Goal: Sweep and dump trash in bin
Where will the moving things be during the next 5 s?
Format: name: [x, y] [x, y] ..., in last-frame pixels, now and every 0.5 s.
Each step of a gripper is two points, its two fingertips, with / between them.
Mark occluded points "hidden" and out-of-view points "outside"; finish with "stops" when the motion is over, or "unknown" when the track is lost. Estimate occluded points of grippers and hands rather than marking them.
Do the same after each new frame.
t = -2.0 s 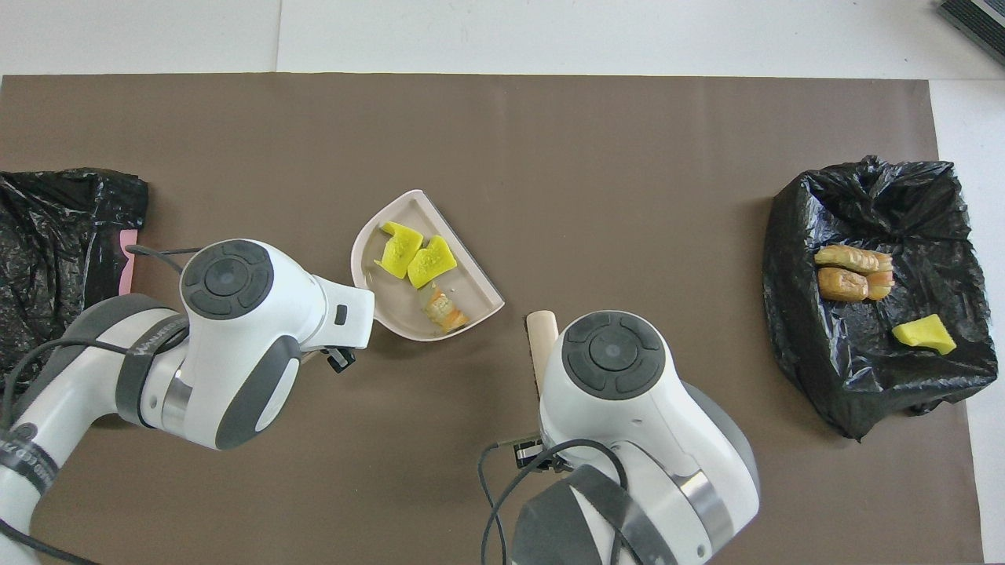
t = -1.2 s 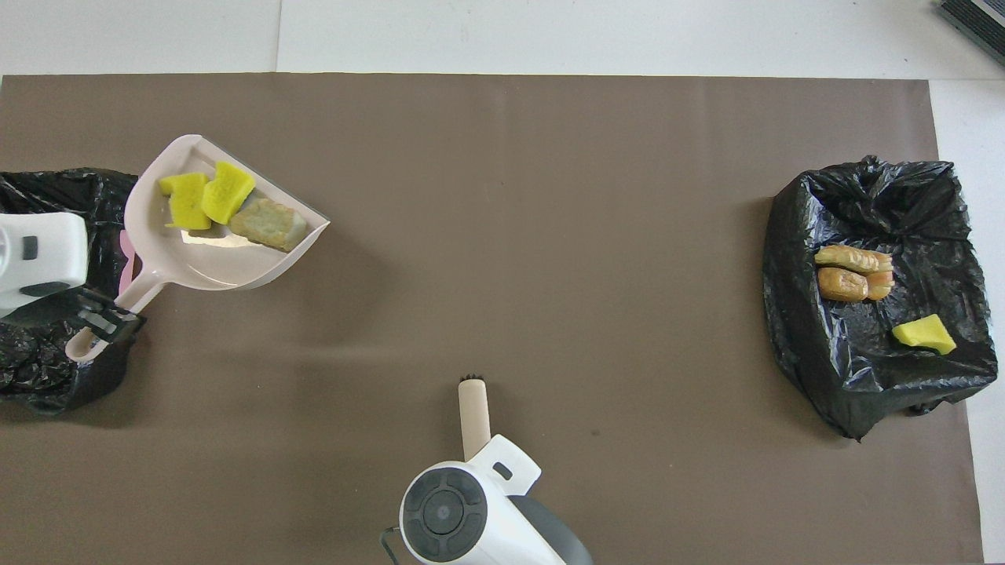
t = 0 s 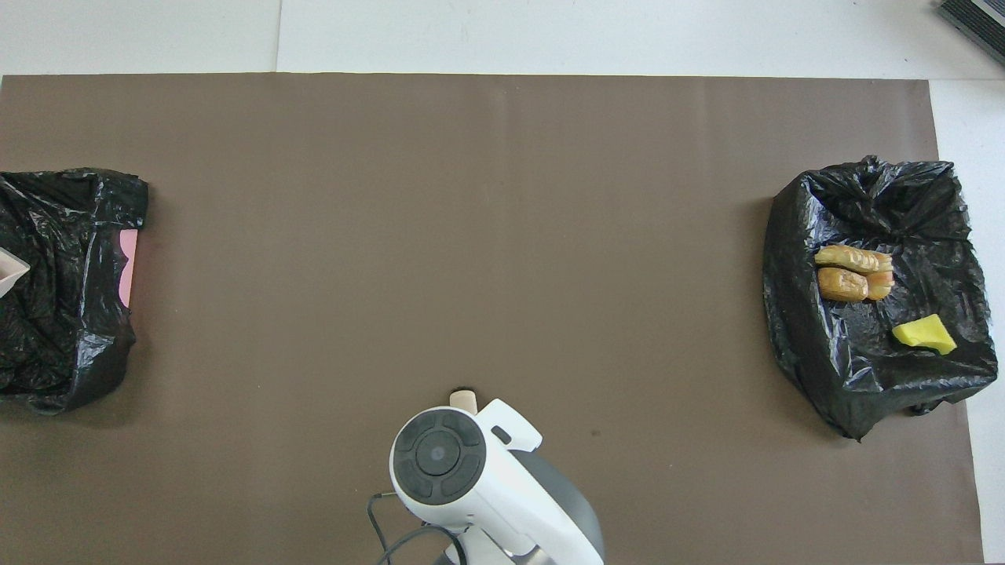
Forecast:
beige dustpan: [0, 275] [0, 292] [0, 310] hidden [0, 286] [46, 228] [142, 177] [285, 166] [361, 176] [433, 202] [476, 220]
yellow sponge piece: hidden hidden hidden [3, 275] hidden hidden [2, 298] hidden hidden [2, 298] [2, 298]
yellow and green sponge piece: hidden hidden [22, 278] [50, 271] [55, 270] [55, 270] [55, 270] hidden hidden [55, 270] [55, 270]
bread piece: hidden hidden [36, 317] [60, 313] [64, 312] [64, 312] [64, 312] [64, 312] hidden [64, 312] [64, 312]
robot's left gripper: outside outside outside outside outside outside [55, 280]/[31, 267] [262, 272]/[239, 266] [327, 264]/[305, 263] [447, 300]/[427, 298] [474, 308]/[455, 306]
robot's right gripper: [517, 495]/[450, 500] [615, 425]/[540, 442] [730, 347]/[649, 360] [856, 302]/[771, 310] [964, 259]/[879, 264] outside/[926, 265] outside/[939, 275] stops

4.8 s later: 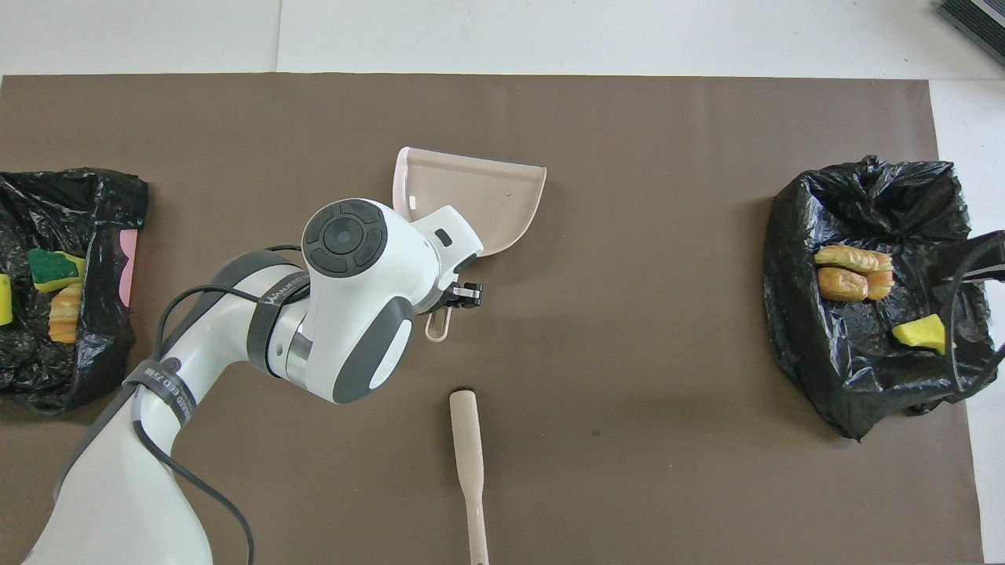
beige dustpan: [466, 210] [487, 230] stops
robot's left gripper: [458, 299]/[439, 296] [487, 317]/[468, 315] [487, 308]/[467, 307] [489, 291]/[448, 291] [393, 248]/[329, 258] [255, 255]/[182, 261] [166, 266]/[91, 268] [105, 251]/[17, 253] [54, 269]/outside [54, 274]/outside [41, 279]/outside
robot's right gripper: outside/[939, 276] outside/[939, 276] outside/[939, 276] outside/[939, 276] outside/[938, 277] [991, 274]/[899, 275] [879, 252]/[795, 252] [744, 236]/[668, 231] [753, 218]/[678, 211] [913, 210]/[827, 207] [954, 249]/[861, 249]

